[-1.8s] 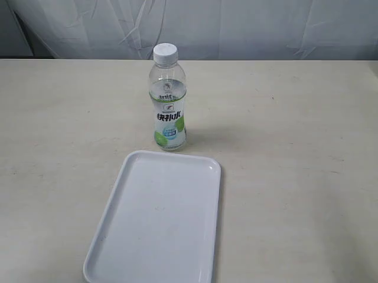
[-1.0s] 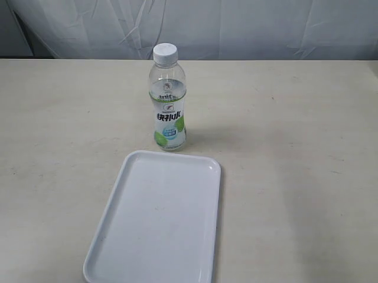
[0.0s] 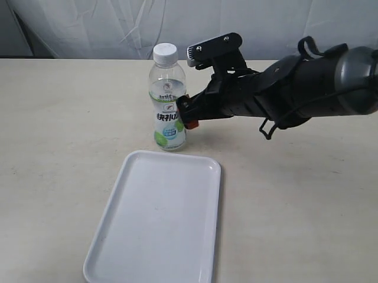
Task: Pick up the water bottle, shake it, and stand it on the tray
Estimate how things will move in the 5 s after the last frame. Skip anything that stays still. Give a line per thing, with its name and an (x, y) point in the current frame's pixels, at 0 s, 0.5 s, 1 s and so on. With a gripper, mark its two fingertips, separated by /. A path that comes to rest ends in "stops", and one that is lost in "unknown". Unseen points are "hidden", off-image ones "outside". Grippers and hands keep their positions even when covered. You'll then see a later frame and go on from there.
clear water bottle with white cap: (168, 98) (168, 98) (168, 98) (168, 98) (171, 84) (187, 78) (222, 82) (227, 127) (227, 86) (251, 80) (250, 67)
robot's right gripper: (181, 111)/(225, 89) (166, 119)/(210, 98) (150, 112)/(192, 92) (154, 109)/(181, 97) (153, 104)/(181, 92) (173, 86)/(208, 77) (199, 102)/(234, 92) (191, 108)/(228, 92) (201, 111)/(239, 95) (229, 91)/(269, 78) (238, 89)/(281, 77)

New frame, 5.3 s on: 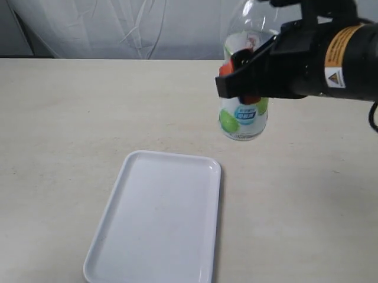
clear water bottle with white cap: (249, 60) (238, 82) (197, 113) (151, 159) (152, 166) (158, 163) (165, 160) (169, 160) stops
robot's right gripper: (220, 74)/(263, 59) (212, 98)/(256, 82) (170, 130)/(208, 111) (132, 191)/(158, 157) (139, 187)/(165, 156) (141, 182)/(169, 154) (151, 184)/(184, 158) (183, 214)/(200, 197) (282, 157)/(282, 157) (343, 158)/(343, 158) (376, 130)/(376, 130)

